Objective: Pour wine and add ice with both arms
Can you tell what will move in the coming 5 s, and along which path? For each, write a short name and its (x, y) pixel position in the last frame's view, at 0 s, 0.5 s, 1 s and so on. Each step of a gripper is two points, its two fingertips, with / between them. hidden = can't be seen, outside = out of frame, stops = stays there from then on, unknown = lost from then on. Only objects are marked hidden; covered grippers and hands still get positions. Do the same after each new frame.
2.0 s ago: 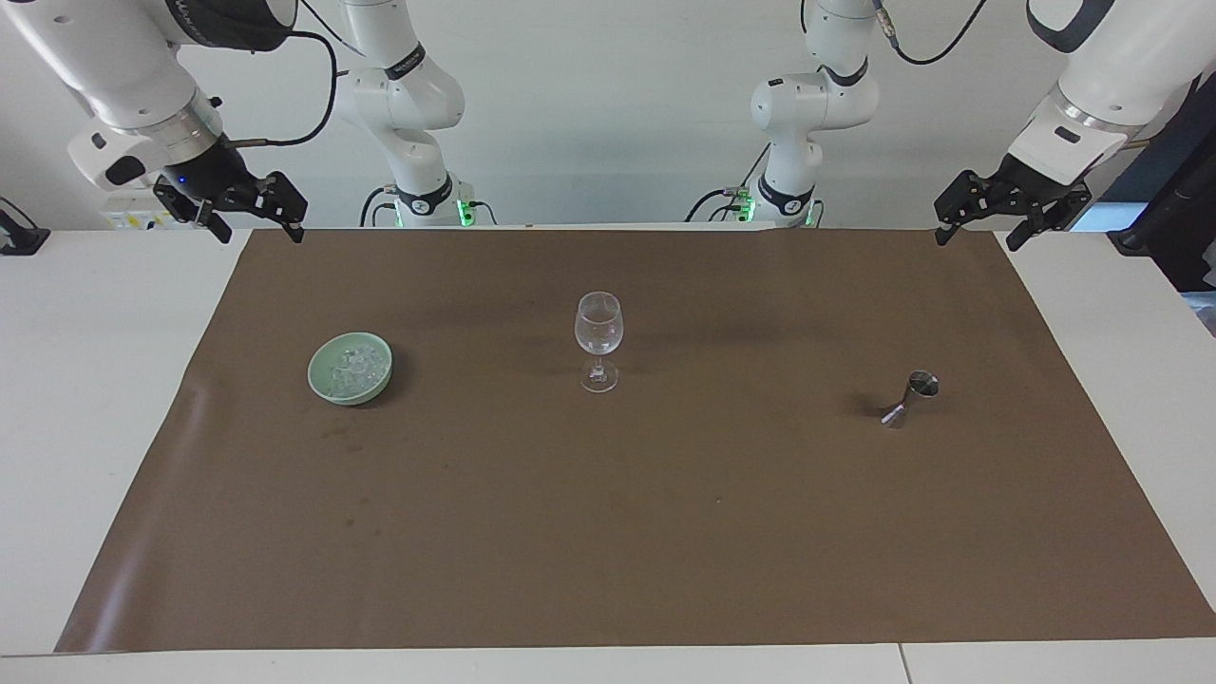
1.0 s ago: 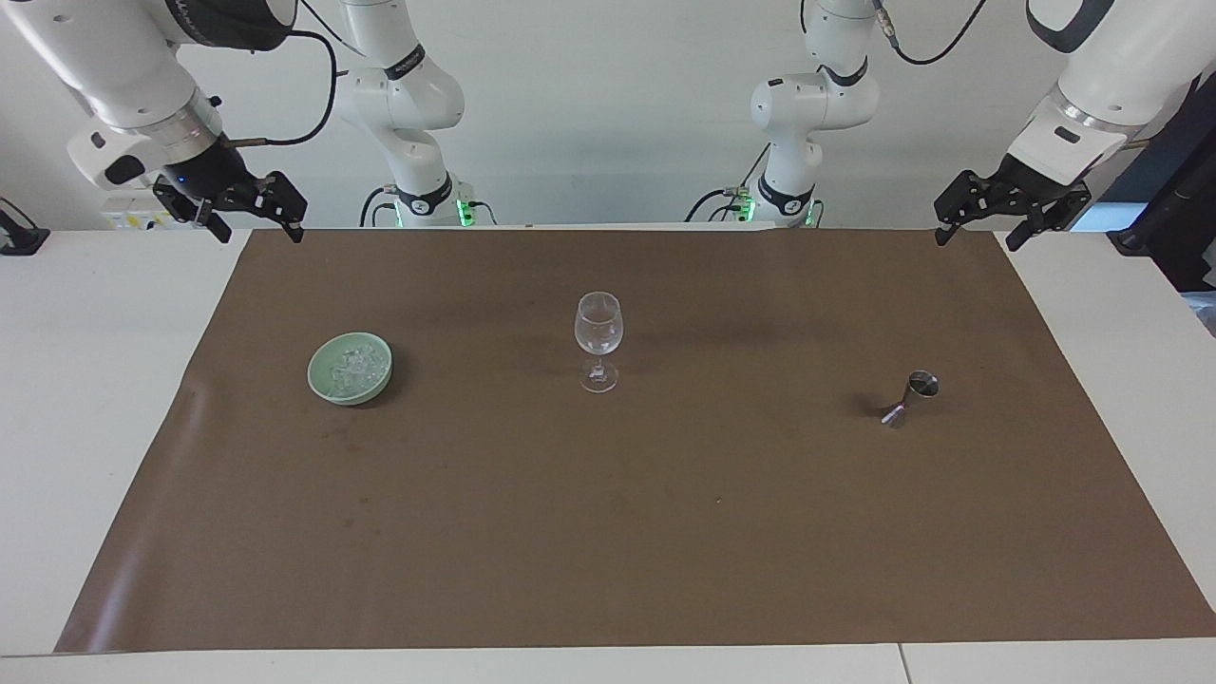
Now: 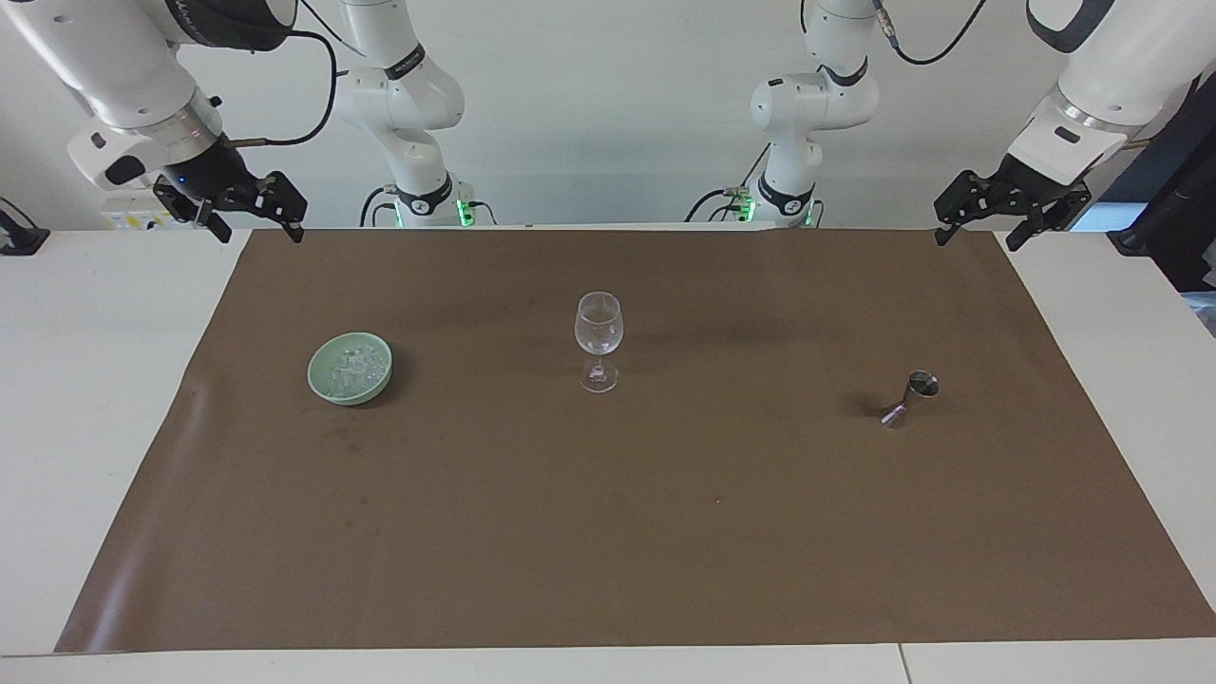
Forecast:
robot's left gripper: (944, 240)/(1010, 244) (944, 240)/(1010, 244) (944, 240)/(1010, 244) (944, 240)/(1010, 244) (942, 241)/(1007, 244) (958, 278)/(993, 259) (1013, 356)/(1001, 312) (1031, 402)/(994, 353) (1010, 412)/(979, 363) (978, 420)/(946, 376) (958, 411)/(925, 370)

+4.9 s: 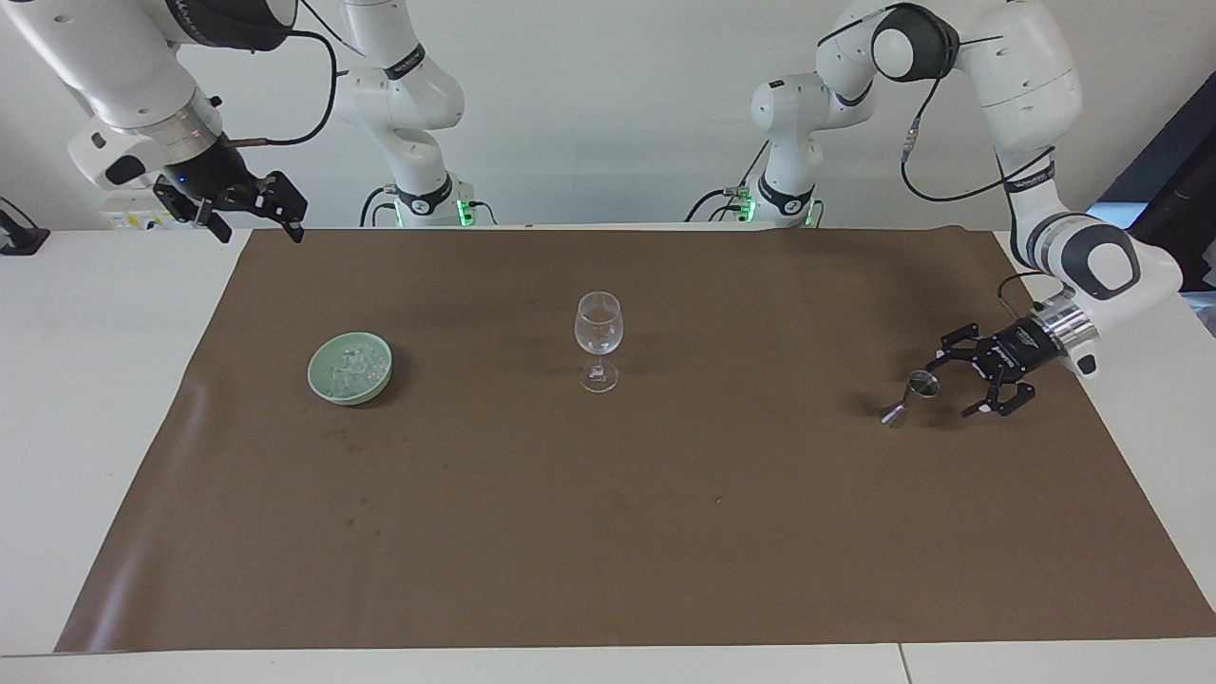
metal jigger: (910, 399) (910, 399) (910, 399) (910, 399) (910, 399) (909, 399) (907, 395) (898, 354) (832, 308) (726, 287) (672, 290)
robot's left gripper: (963, 414)/(930, 372) (932, 420)/(898, 379) (917, 425)/(885, 388) (914, 422)/(884, 387) (924, 421)/(893, 389) (918, 420)/(893, 394) (906, 412)/(897, 403) (904, 380)/(896, 370) (838, 310)/(833, 299) (718, 306)/(716, 294) (665, 308)/(663, 297)
robot's right gripper: (230, 238)/(297, 238) (230, 238)/(297, 238) (230, 238)/(297, 238) (230, 238)/(298, 238) (242, 247)/(308, 246) (290, 289)/(348, 287) (307, 330)/(362, 323) (321, 355)/(368, 351) (332, 361)/(370, 357) stops

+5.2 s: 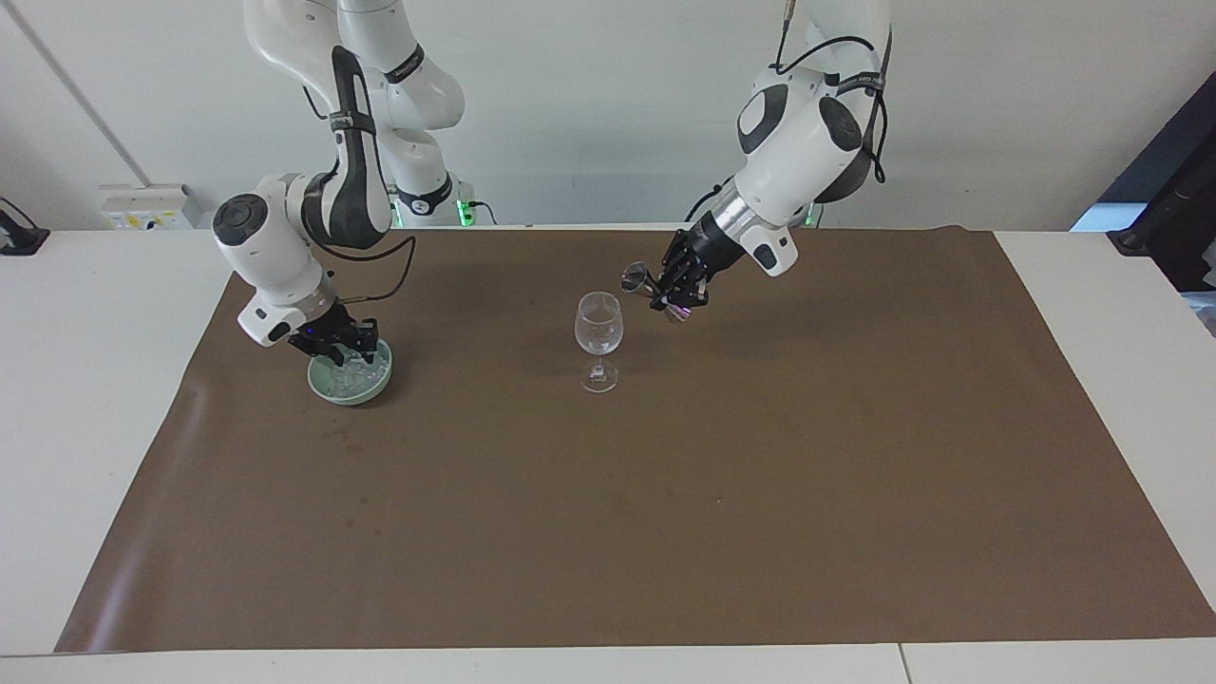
metal jigger: (654, 293) (657, 302) (652, 304) (650, 298) (650, 298) (647, 298) (643, 297) (644, 302) (710, 325) (821, 355) (889, 365)
clear ice cube: (355, 365) (355, 365) (355, 365) (355, 365) (355, 365) (355, 365) (352, 364) (347, 356) (395, 323) (529, 277) (599, 292)
robot's left gripper: (655, 308)/(654, 298) (660, 318)/(658, 309) (651, 318)/(650, 310) (652, 312)/(653, 304) (652, 313)/(654, 306) (650, 314)/(653, 307) (644, 311)/(647, 305) (642, 316)/(643, 307) (707, 343)/(706, 332) (822, 373)/(816, 362) (890, 382)/(882, 371)
robot's right gripper: (342, 364)/(369, 361) (343, 364)/(369, 361) (342, 366)/(368, 364) (343, 366)/(369, 364) (347, 365)/(367, 364) (350, 365)/(365, 364) (348, 365)/(363, 364) (339, 359)/(354, 357) (372, 326)/(389, 324) (532, 272)/(551, 271) (592, 293)/(609, 292)

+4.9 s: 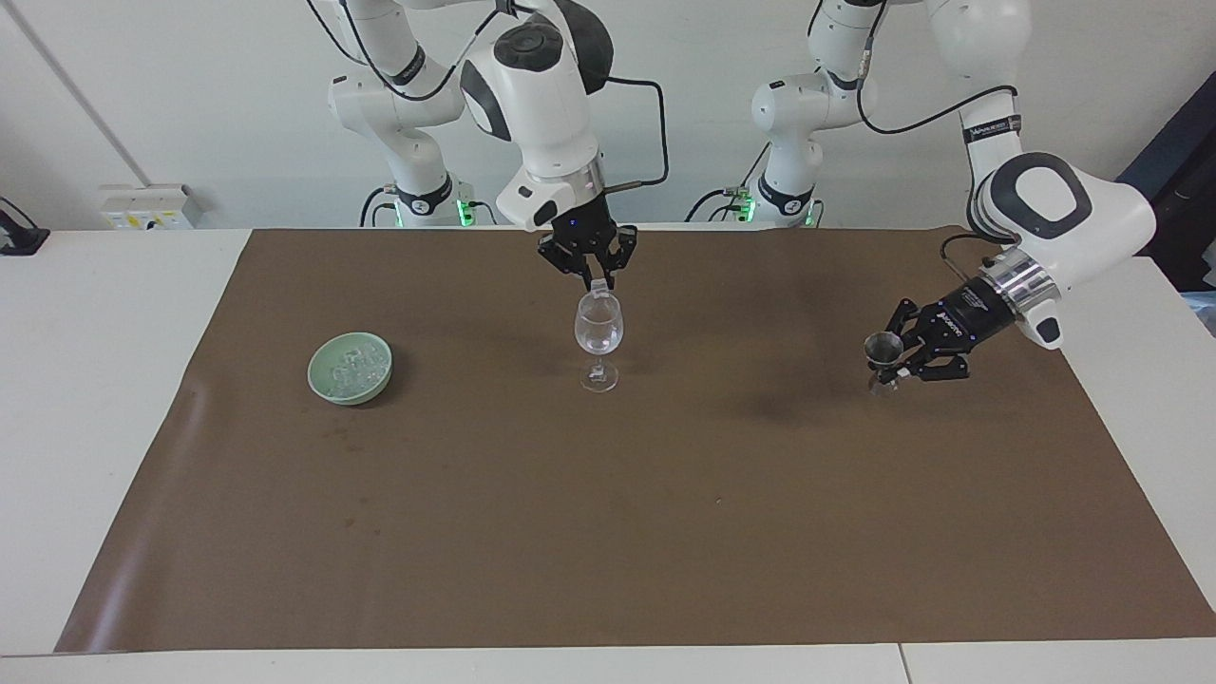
metal jigger: (884, 361) (913, 381) (924, 393) (906, 393) stops
clear ice cube: (599, 287) (600, 316) (599, 340) stops
robot's left gripper: (881, 380)/(873, 370) (910, 398)/(902, 387) (916, 408)/(907, 398) (902, 407)/(894, 398) (921, 417)/(889, 382) (948, 403)/(912, 366) (1008, 383)/(978, 353) (1029, 348)/(1034, 324) (964, 314)/(1010, 300) (961, 274)/(1021, 269) (956, 238)/(1019, 237)
robot's right gripper: (593, 288)/(611, 287) (593, 293)/(611, 292) (582, 291)/(611, 290) (466, 282)/(529, 283) (351, 251)/(419, 255) (236, 257)/(304, 256) (218, 253)/(286, 256) stops

